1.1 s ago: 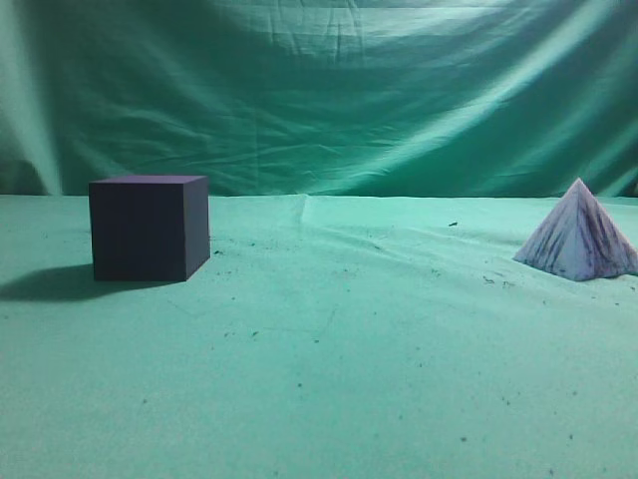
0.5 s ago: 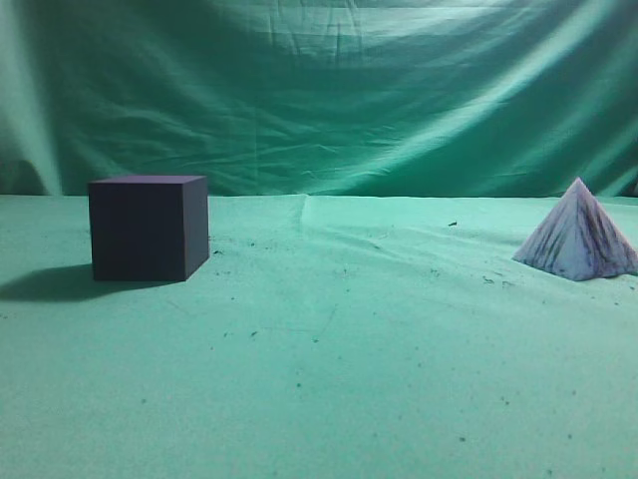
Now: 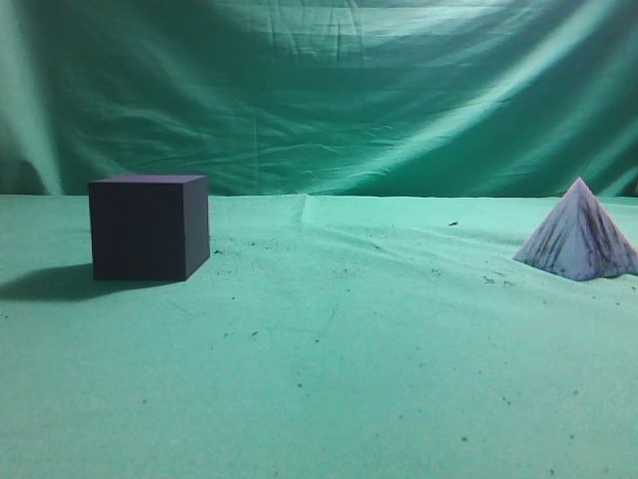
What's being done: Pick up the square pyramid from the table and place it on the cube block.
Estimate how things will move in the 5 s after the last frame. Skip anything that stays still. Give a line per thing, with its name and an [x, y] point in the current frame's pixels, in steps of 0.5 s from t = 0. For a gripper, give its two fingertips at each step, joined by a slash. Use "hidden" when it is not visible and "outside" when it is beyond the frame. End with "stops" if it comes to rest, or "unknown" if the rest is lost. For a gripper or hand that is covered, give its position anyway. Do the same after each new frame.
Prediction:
marbled white square pyramid: [578, 239] [578, 239] [578, 239] [578, 239] [578, 239] [571, 239] [534, 227] [366, 146] [198, 66] [172, 87] [159, 117]
black robot gripper: outside outside outside outside [559, 172]/[632, 168] [526, 242]/[622, 234] [509, 260]/[586, 247] [337, 177]/[418, 167] [165, 94]/[251, 88] outside outside

